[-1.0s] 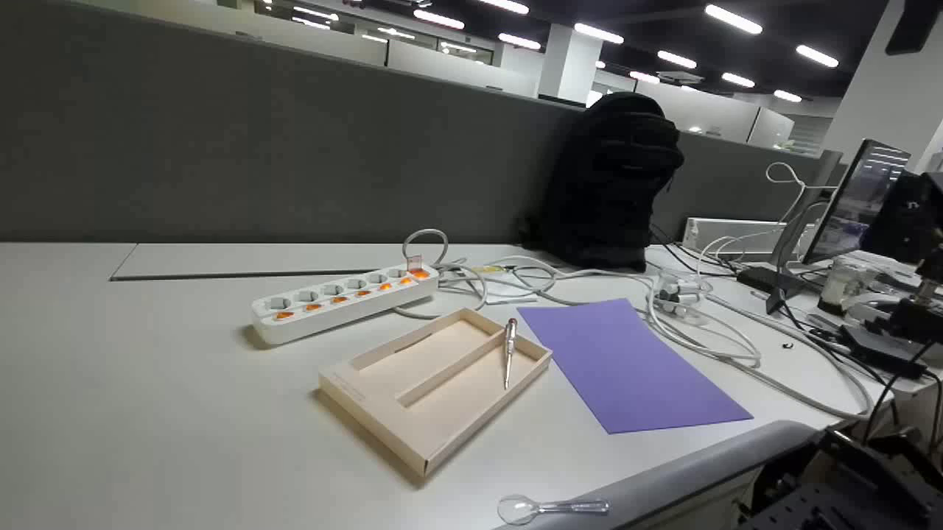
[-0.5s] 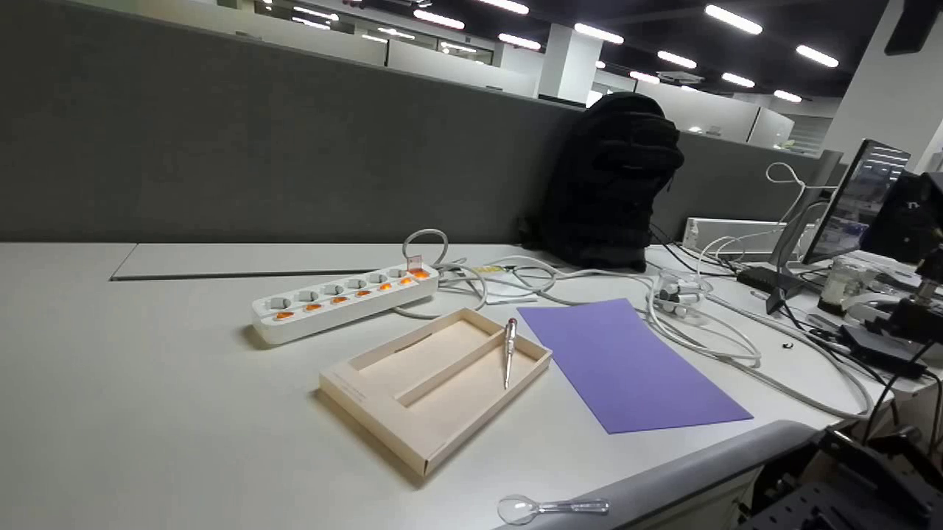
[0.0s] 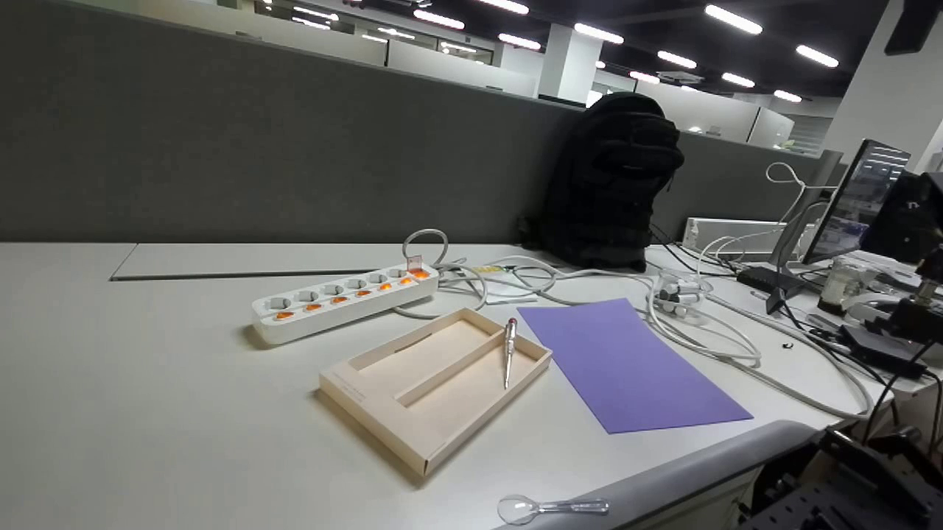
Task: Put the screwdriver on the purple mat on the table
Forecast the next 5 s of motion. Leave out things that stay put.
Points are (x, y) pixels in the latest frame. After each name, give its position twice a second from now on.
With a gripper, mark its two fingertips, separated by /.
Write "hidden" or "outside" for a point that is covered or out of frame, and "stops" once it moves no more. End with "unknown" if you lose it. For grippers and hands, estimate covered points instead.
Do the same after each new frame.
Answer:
gripper: (896, 48)/outside (832, 81)/(784, 46) (755, 146)/(698, 131) (684, 204)/(623, 194) (619, 252)/(559, 245) (589, 260)/(532, 252) (588, 271)/(531, 266) (570, 297)/(515, 299) (551, 311)/(500, 314) (530, 320)/(497, 323) (511, 322)/(501, 322)

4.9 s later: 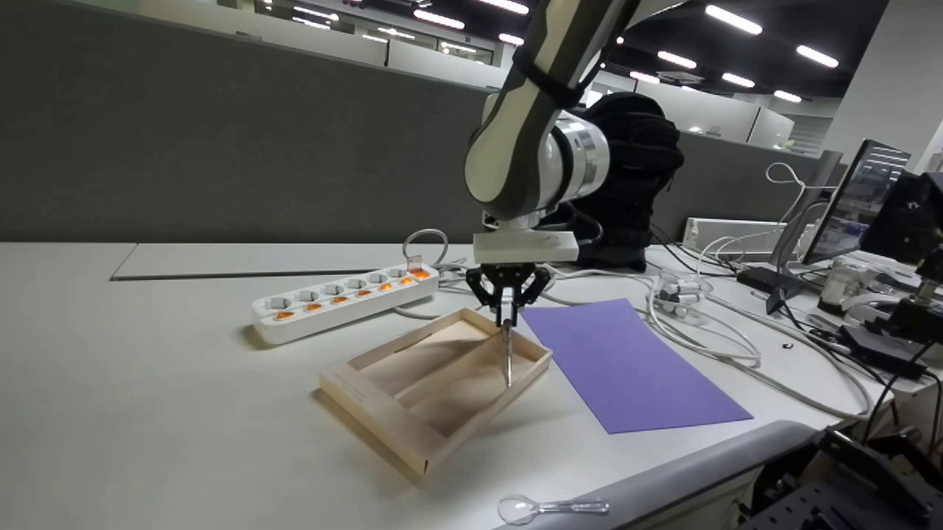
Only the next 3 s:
silver screwdriver: (507, 350) (528, 340) (576, 319) (589, 333) (595, 344) (591, 350) (588, 355)
gripper: (512, 322)/(499, 323) (534, 310)/(524, 309) (592, 297)/(583, 295) (622, 314)/(613, 311) (615, 332)/(606, 328) (606, 344)/(594, 338) (614, 345)/(579, 329)

